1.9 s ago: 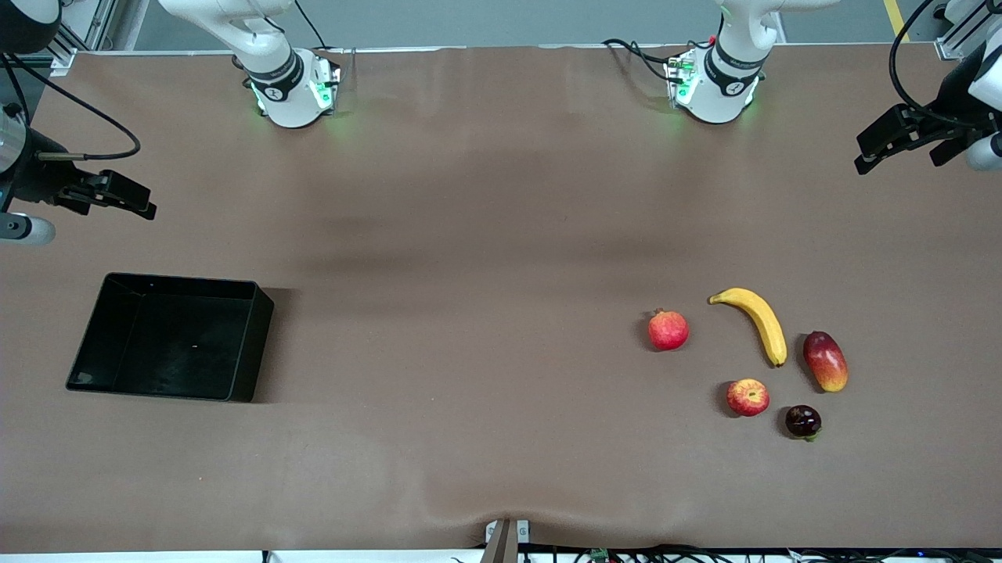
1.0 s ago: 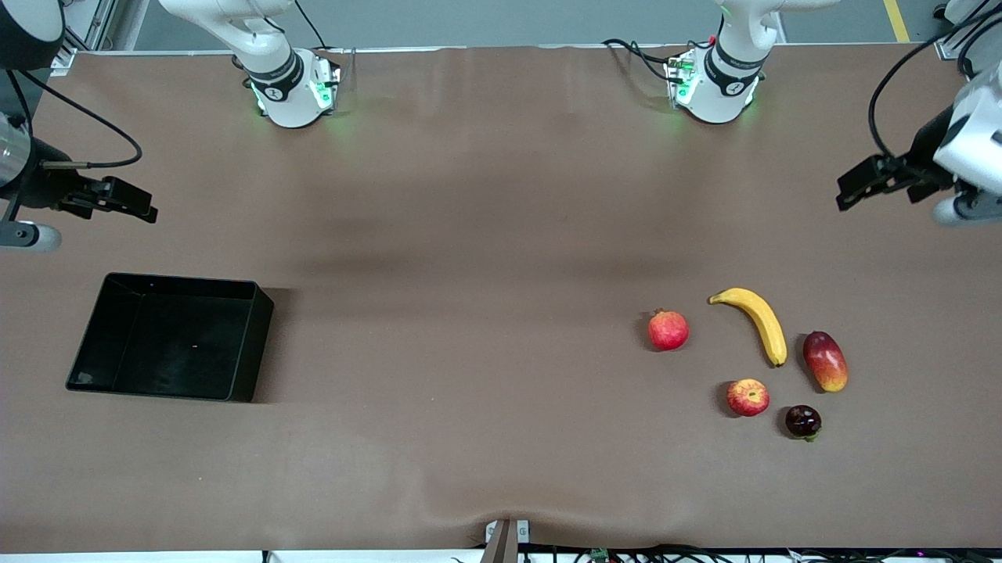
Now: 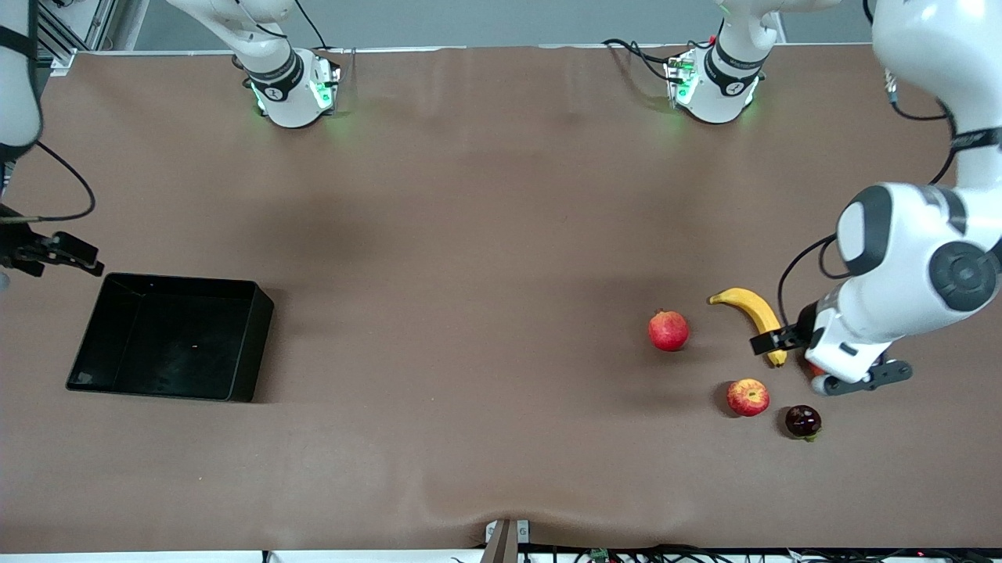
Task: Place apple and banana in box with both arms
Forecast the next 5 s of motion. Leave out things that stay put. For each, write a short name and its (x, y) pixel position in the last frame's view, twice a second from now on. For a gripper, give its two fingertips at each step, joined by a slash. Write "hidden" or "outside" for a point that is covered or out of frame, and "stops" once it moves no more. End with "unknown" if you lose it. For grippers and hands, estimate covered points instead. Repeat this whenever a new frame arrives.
black box: (171, 338) (171, 338) (171, 338) (171, 338) (171, 338) (171, 338) (171, 337) (182, 329) (240, 331) (298, 333) (378, 318)
robot's left gripper: (756, 349)/(804, 338) (742, 374)/(786, 364) (746, 397)/(790, 387) (740, 409)/(783, 400) (733, 408)/(774, 398) (735, 407)/(776, 399) (733, 408)/(772, 398) (730, 402)/(769, 392) (732, 401)/(762, 394) (735, 399)/(767, 392) (732, 391)/(765, 385)
robot's right gripper: (44, 272)/(99, 271) (90, 286)/(139, 287) (92, 294)/(139, 295) (95, 307)/(141, 308) (75, 322)/(124, 321) (79, 333)/(125, 333) (95, 339)/(122, 339) (110, 338)/(113, 338) (105, 342)/(108, 342) (189, 345)/(191, 345) (316, 319)/(319, 319)

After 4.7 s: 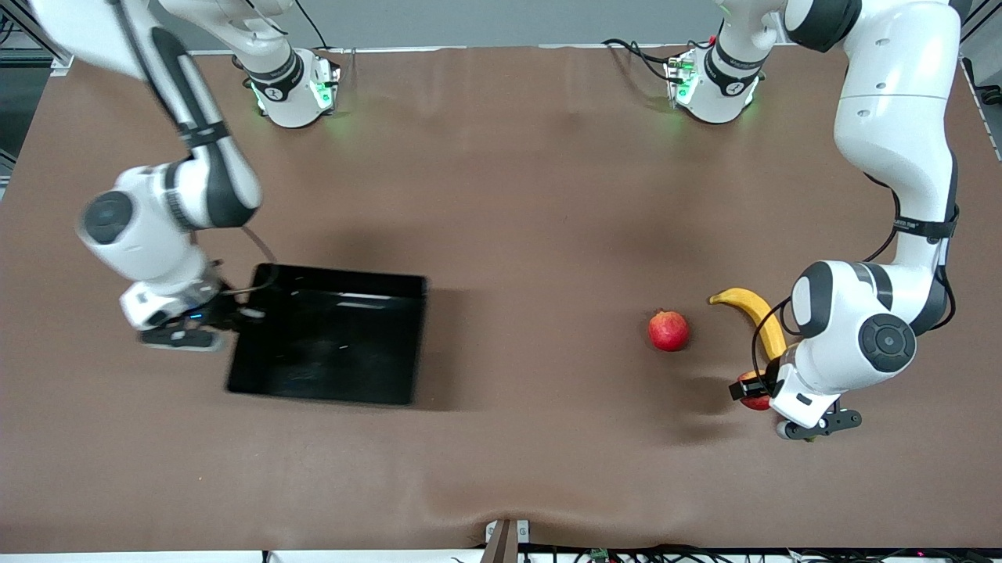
black box: (327, 335) (429, 301) (530, 267) (548, 264) stops
red apple: (756, 389) (743, 380) (730, 371) (713, 362) (687, 349) (650, 332) hidden hidden hidden hidden hidden
robot's left gripper: (736, 395)/(769, 388) (722, 386)/(755, 378) (709, 375)/(743, 366) (703, 370)/(737, 359) (667, 357)/(700, 345) (627, 330)/(660, 317) (607, 295)/(639, 284) (583, 278)/(614, 268) (575, 270)/(604, 261) (567, 261)/(595, 252) (559, 271)/(596, 259)
robot's right gripper: (254, 336)/(256, 336) (379, 294)/(382, 295) (464, 257)/(466, 257) (477, 260)/(479, 260) (465, 264)/(497, 266) (435, 269)/(479, 273) (336, 289)/(384, 292) (235, 297)/(287, 295) (139, 280)/(195, 278) (66, 226)/(130, 226) (42, 203)/(107, 203)

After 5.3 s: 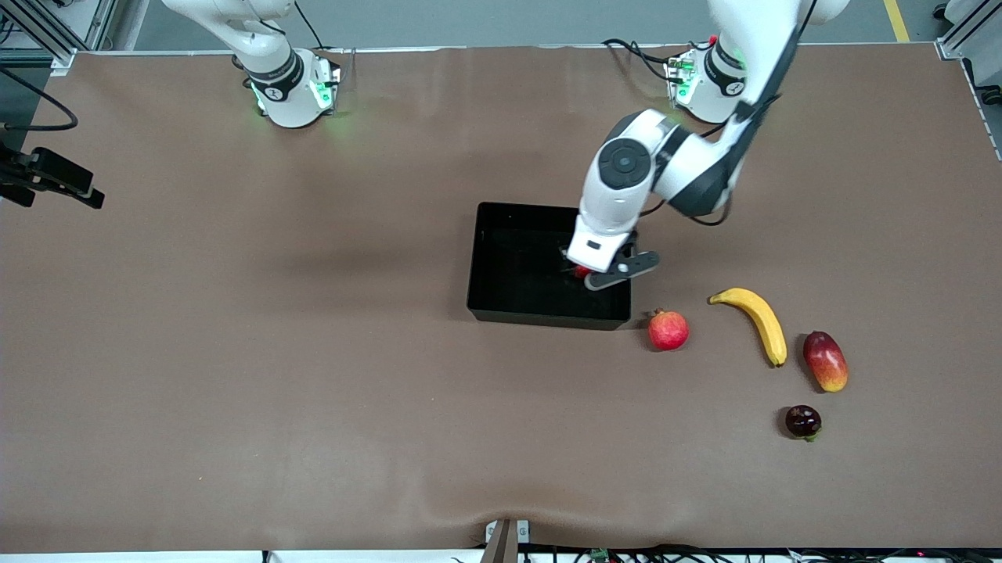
yellow banana: (756, 322) (756, 322) (756, 322) (756, 322) (757, 324) (729, 321) (658, 306) (586, 291) (545, 280) (521, 270) (513, 266)
robot's left gripper: (569, 269)/(609, 255) (680, 302)/(725, 287) (746, 326)/(788, 311) (742, 325)/(779, 310) (746, 320)/(769, 310) (756, 325)/(771, 320) (724, 311)/(743, 306) (605, 292)/(624, 290) (520, 271)/(538, 269) (519, 261)/(536, 258) (510, 256)/(526, 253)

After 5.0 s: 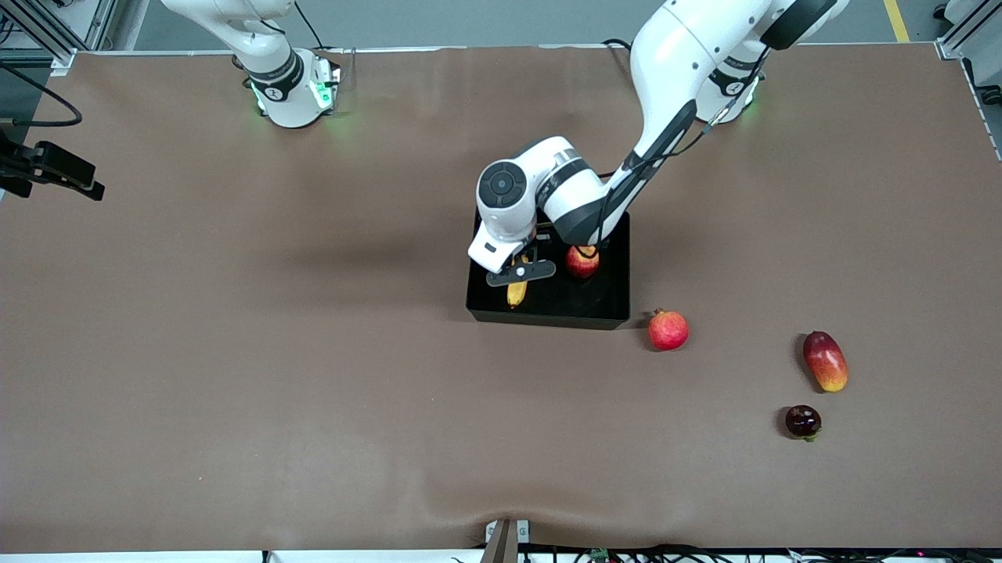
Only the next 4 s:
robot's left gripper: (510, 257)/(526, 254) (510, 265)/(529, 261) (521, 289)/(563, 277) (649, 298)/(703, 282) (758, 246)/(824, 229) (813, 203)/(882, 199) (823, 172)/(891, 167) (822, 169)/(890, 164) (833, 182)/(902, 177)

